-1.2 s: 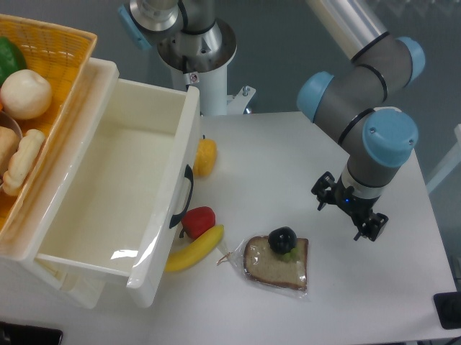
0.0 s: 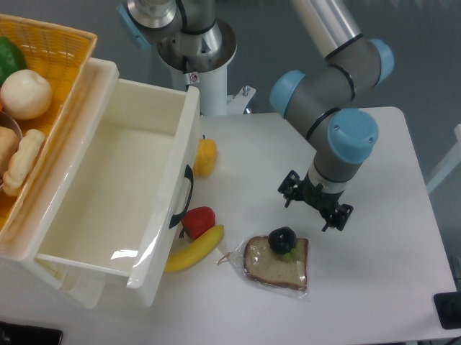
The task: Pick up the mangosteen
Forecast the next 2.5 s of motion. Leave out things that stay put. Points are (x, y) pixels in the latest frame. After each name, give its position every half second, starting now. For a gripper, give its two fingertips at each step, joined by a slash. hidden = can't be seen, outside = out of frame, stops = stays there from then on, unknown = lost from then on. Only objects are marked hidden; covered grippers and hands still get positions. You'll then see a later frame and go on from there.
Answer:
dark mangosteen: (283, 242) (283, 242) (283, 242) (285, 244) (289, 247) (292, 249)
black robot gripper: (286, 206)/(323, 231) (275, 219)/(314, 239) (265, 233)/(305, 246) (263, 242)/(302, 252) (273, 246)/(305, 254) (279, 249)/(306, 256)

